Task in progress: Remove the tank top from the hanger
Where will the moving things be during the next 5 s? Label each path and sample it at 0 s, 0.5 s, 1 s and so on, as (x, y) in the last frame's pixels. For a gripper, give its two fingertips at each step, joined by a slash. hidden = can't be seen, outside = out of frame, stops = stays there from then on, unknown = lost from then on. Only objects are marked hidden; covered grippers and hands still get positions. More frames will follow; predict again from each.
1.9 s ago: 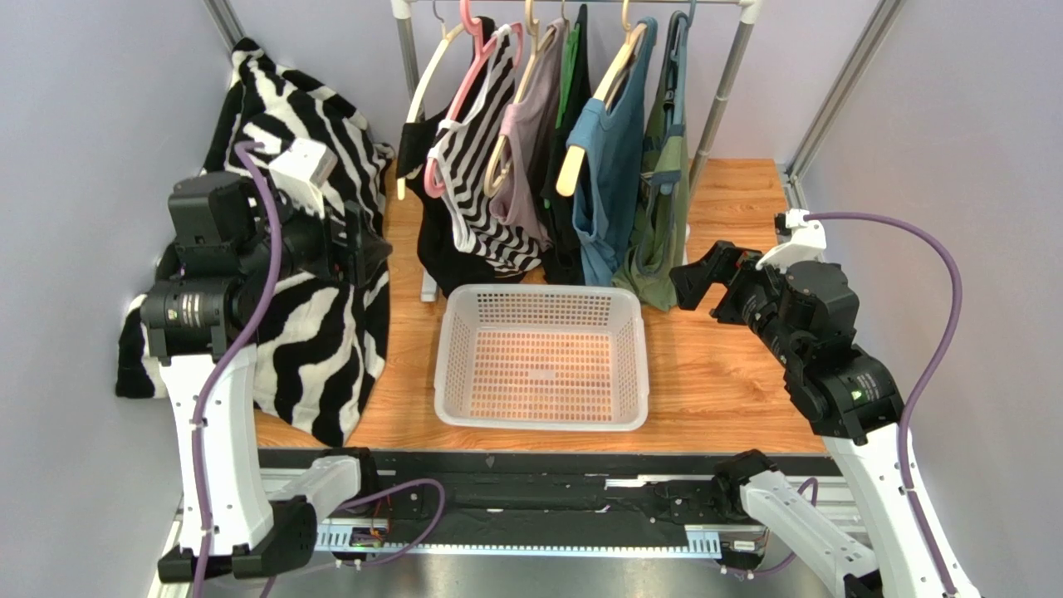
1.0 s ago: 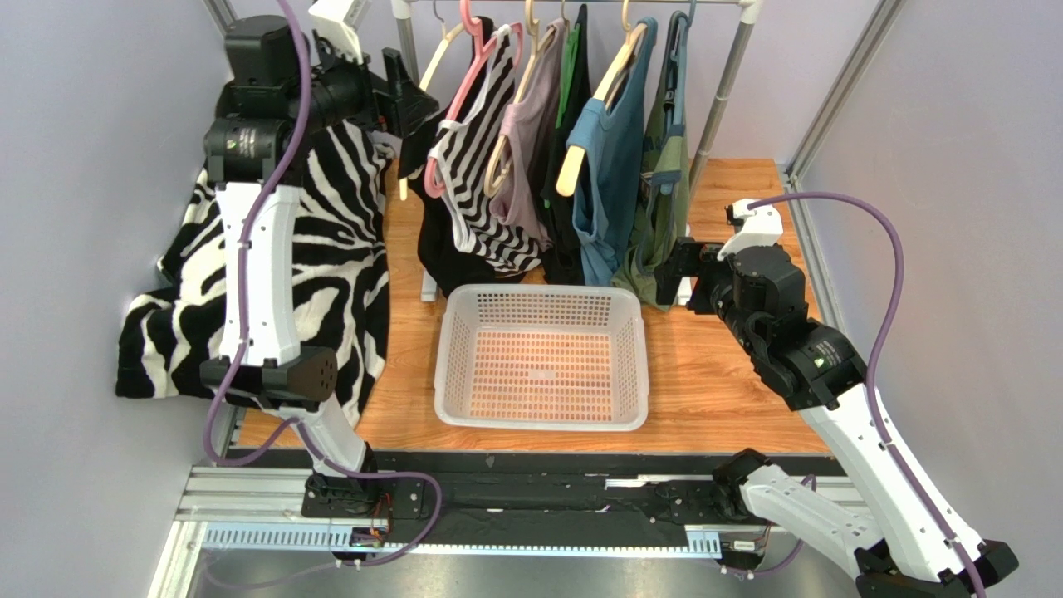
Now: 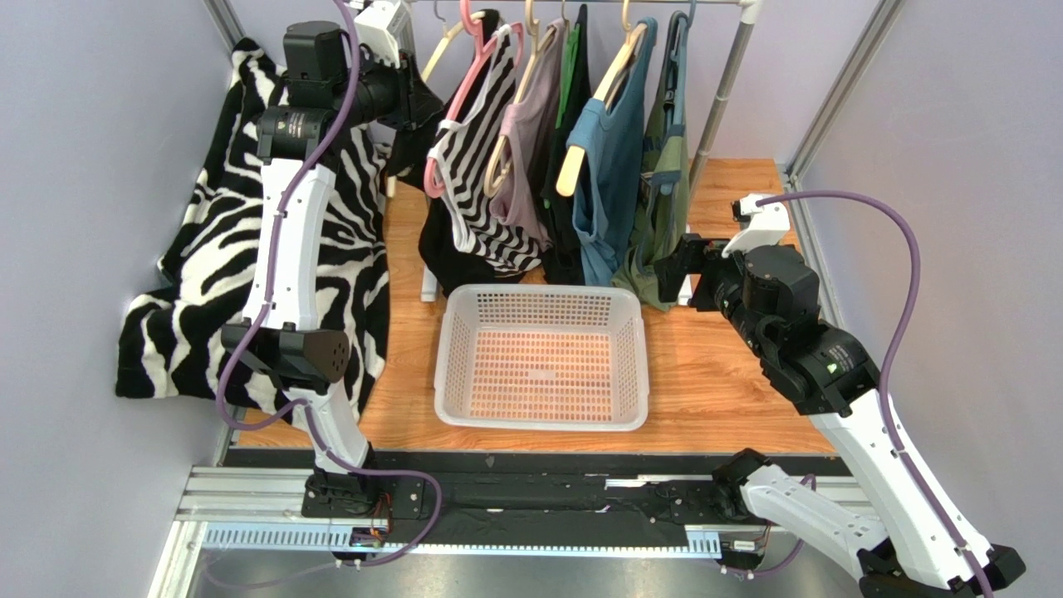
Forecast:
black tank top: (453, 183) (447, 179) (435, 184) (405, 199) (343, 160) (445, 244) (518, 213) (502, 241) (494, 313) (500, 312) (504, 318)
cream hanger with metal hook: (430, 90) (422, 83) (404, 96) (373, 124) (202, 109) (313, 161) (407, 92) (470, 146) (493, 245) (495, 246) (504, 258)
robot's left gripper: (433, 100)/(441, 103) (425, 95)/(431, 97) (396, 118)/(402, 120) (371, 154)/(378, 156) (231, 200)/(243, 208) (287, 251)/(296, 263) (382, 148)/(387, 158) (419, 206)/(422, 212) (448, 281)/(451, 286) (450, 280)/(452, 287) (457, 289)/(458, 295)
robot's right gripper: (656, 262)/(704, 266) (656, 264)/(702, 267) (662, 267)/(707, 271) (667, 270)/(712, 273) (674, 275)/(719, 277) (676, 275)/(720, 278) (677, 275)/(721, 278) (668, 264)/(713, 268) (641, 256)/(683, 254) (597, 273)/(629, 260) (574, 256)/(604, 251)

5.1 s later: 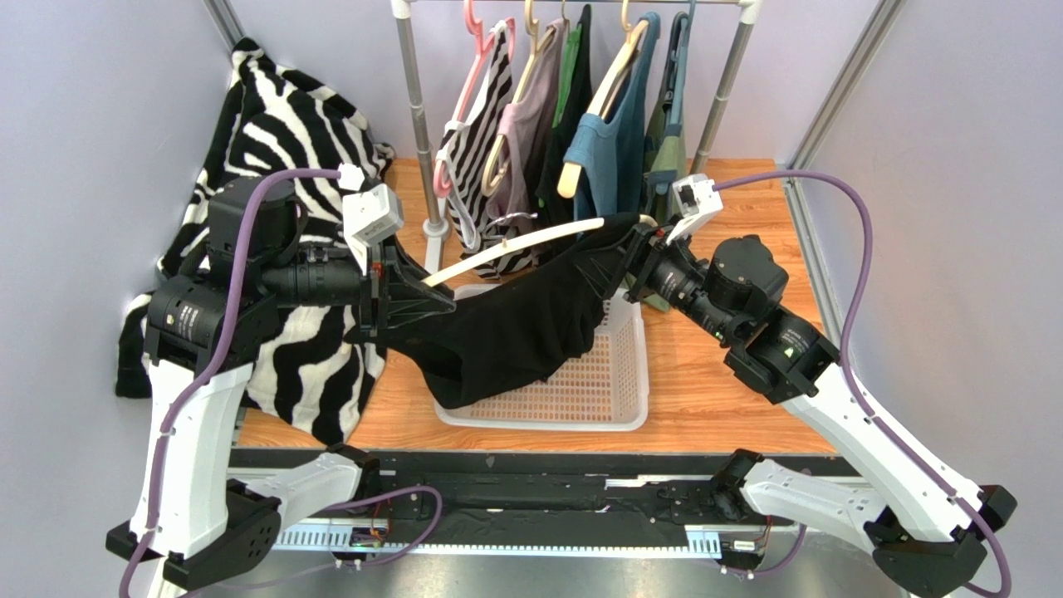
black tank top: (505, 319) (507, 319) (507, 319) (518, 319) (519, 327) (522, 326) (516, 331) (508, 337) (511, 344) stops
cream hanger with metal hook: (507, 261) (510, 258) (503, 254) (499, 272) (495, 287) (504, 270) (526, 254) (538, 254) (551, 274) (560, 283) (568, 310)
robot's left gripper: (454, 297)/(455, 303) (459, 288)/(461, 295) (458, 285)/(460, 291) (445, 299)/(447, 306) (427, 328)/(428, 336) (416, 303)/(418, 312) (451, 285)/(453, 292) (487, 270)/(488, 276) (509, 291)/(509, 298) (517, 291)/(516, 299) (518, 291)/(517, 299)
robot's right gripper: (572, 254)/(598, 250) (580, 255)/(588, 254) (599, 255)/(599, 255) (656, 240)/(656, 240) (655, 241)/(655, 241) (677, 269)/(677, 269) (648, 279)/(672, 281) (647, 290)/(678, 269) (629, 275)/(656, 245) (607, 298)/(624, 268) (610, 305)/(610, 303)

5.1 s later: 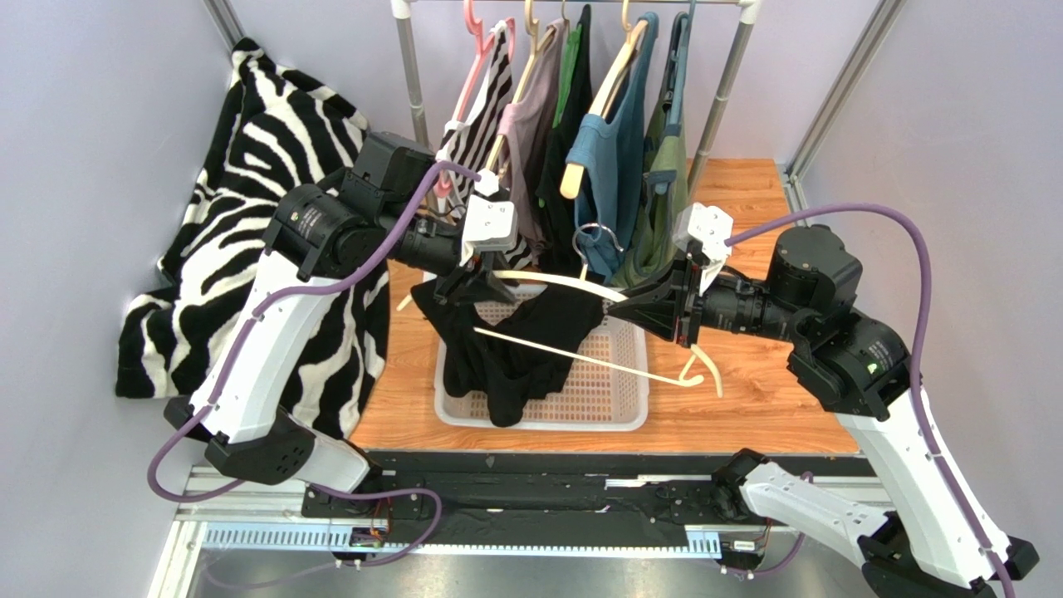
black tank top: (513, 347) (519, 335) (525, 316) (525, 318) (523, 317) (513, 314) (534, 343) (538, 354) stops
cream hanger with metal hook: (570, 316) (592, 301) (608, 286) (607, 290) (616, 298) (646, 318) (680, 304) (642, 319) (603, 339) (600, 342) (555, 318)
robot's left gripper: (518, 286)/(516, 304) (433, 214)/(460, 268) (466, 273)/(486, 304) (496, 269)/(505, 282) (484, 267)/(484, 267) (457, 231)/(457, 231) (512, 254)/(526, 301) (488, 251)/(495, 314) (523, 289)/(516, 344) (520, 319)/(519, 323) (492, 303)/(492, 309)
robot's right gripper: (610, 305)/(611, 302) (627, 288)/(629, 285) (647, 282)/(649, 279) (644, 286)/(647, 283) (653, 292)/(655, 289) (691, 331)/(693, 328) (734, 317)/(737, 314) (670, 329)/(672, 325) (645, 339)/(647, 335) (643, 339)/(645, 335) (654, 314)/(664, 295)

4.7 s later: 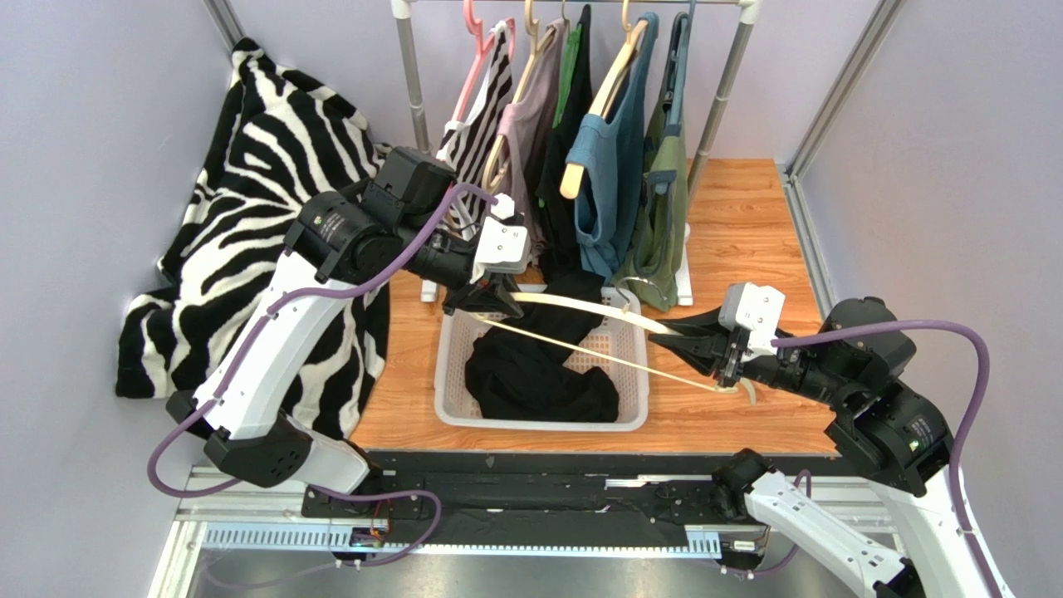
cream hanger with metal hook: (603, 337) (529, 308) (336, 145) (364, 153) (397, 157) (416, 117) (418, 87) (425, 82) (434, 83) stops
robot's left gripper: (525, 309)/(524, 315) (435, 306)/(437, 314) (267, 241)/(275, 246) (296, 218)/(304, 221) (363, 205)/(369, 207) (382, 159)/(389, 161) (376, 127)/(382, 129) (396, 113)/(402, 114) (404, 121)/(410, 122) (373, 116)/(423, 127) (326, 98)/(394, 122)
robot's right gripper: (646, 334)/(647, 330) (672, 300)/(692, 274) (681, 292)/(711, 263) (681, 292)/(710, 264) (675, 289)/(703, 263) (667, 287)/(694, 263) (661, 292)/(687, 269) (649, 298)/(674, 275) (636, 297)/(660, 276) (610, 299)/(644, 290) (580, 309)/(611, 306)

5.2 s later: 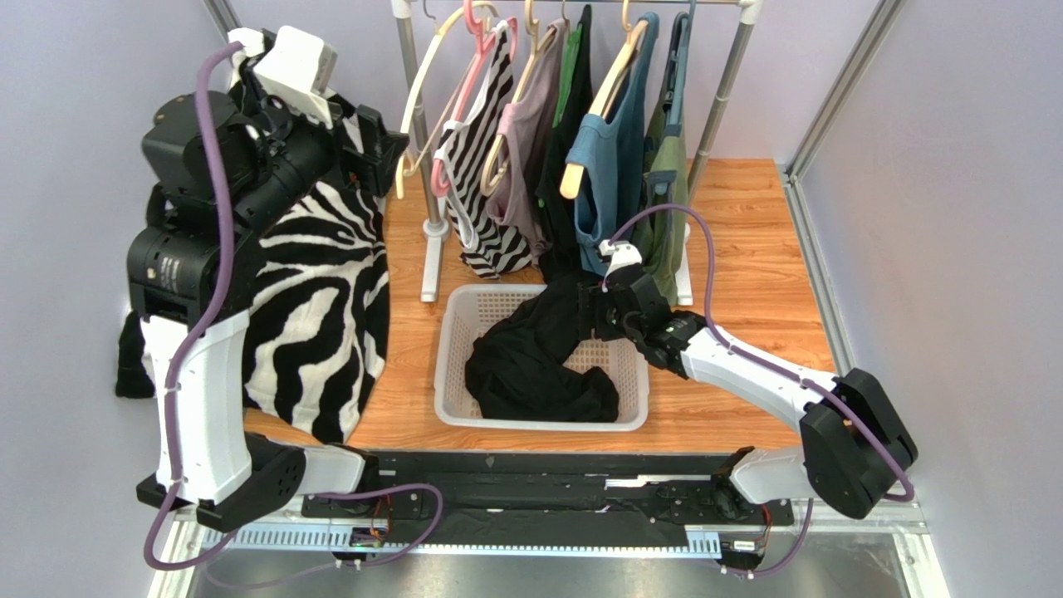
black and white striped tank top: (490, 169) (490, 169) (490, 169) (490, 169) (490, 169) (490, 169) (487, 166) (481, 157) (454, 170) (432, 174) (402, 182)
pink plastic hanger: (472, 93) (472, 93) (472, 93) (472, 93) (472, 93) (471, 93) (468, 88) (462, 77) (436, 86) (397, 80) (286, 105)
robot's left gripper: (340, 108)/(405, 134) (353, 138)/(414, 165) (354, 142)/(414, 170) (369, 129)/(428, 159) (412, 111)/(468, 139) (424, 114)/(475, 137) (452, 134)/(457, 136) (439, 119)/(441, 120) (397, 149)/(399, 150) (344, 167)/(347, 169) (228, 215)/(232, 218)
robot's right gripper: (574, 319)/(603, 317) (573, 299)/(584, 298) (552, 313)/(552, 313) (572, 355)/(586, 353) (592, 335)/(617, 332) (620, 313)/(645, 310) (632, 308)/(656, 305) (639, 308)/(659, 305) (651, 304)/(669, 303) (655, 302)/(672, 300) (661, 301)/(679, 300)

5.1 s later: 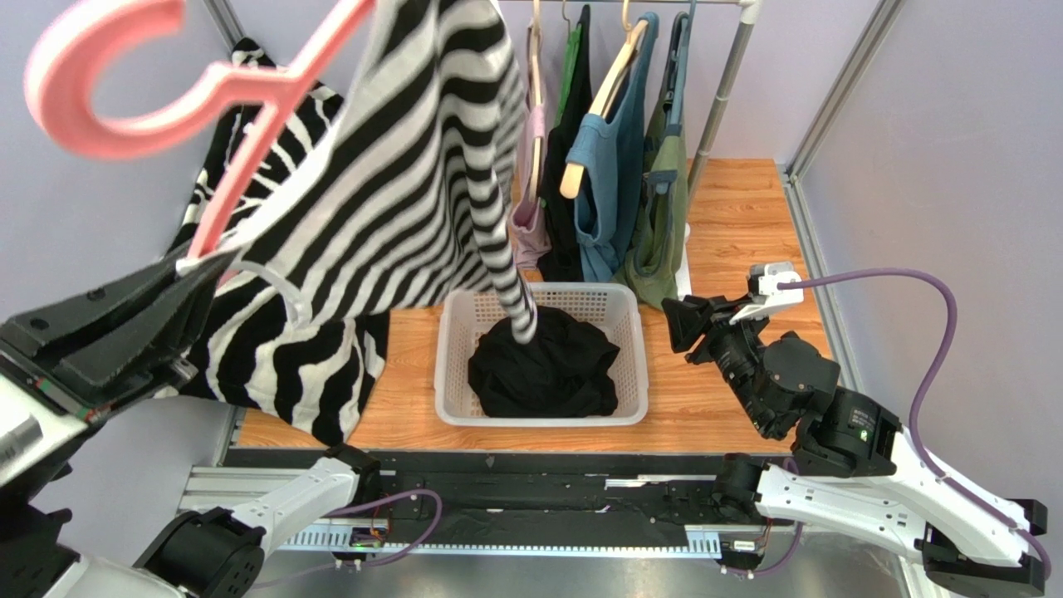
black and white striped tank top: (399, 183) (507, 298) (531, 292) (535, 318) (533, 331) (533, 336) (541, 337) (539, 335) (536, 342) (533, 354) (531, 357)
pink plastic hanger: (274, 108) (480, 154) (543, 183) (558, 239) (560, 260) (563, 267) (570, 274) (559, 270) (554, 281) (553, 295) (553, 302)
robot's left gripper: (231, 231)/(235, 235) (308, 259)/(311, 263) (421, 213)/(423, 217) (453, 277)/(453, 280) (449, 290)/(449, 293) (449, 295)/(449, 298) (451, 296)/(452, 299) (445, 298)/(446, 302) (442, 305)/(443, 308) (441, 315)/(442, 319) (440, 322)/(440, 326)
robot's right gripper: (662, 301)/(680, 300) (669, 303)/(687, 302) (689, 300)/(706, 299) (648, 284)/(681, 273) (605, 271)/(639, 256) (612, 261)/(618, 258) (673, 275)/(673, 275) (679, 294)/(708, 282) (669, 291)/(696, 255) (568, 309)/(580, 274) (563, 302)/(565, 293)

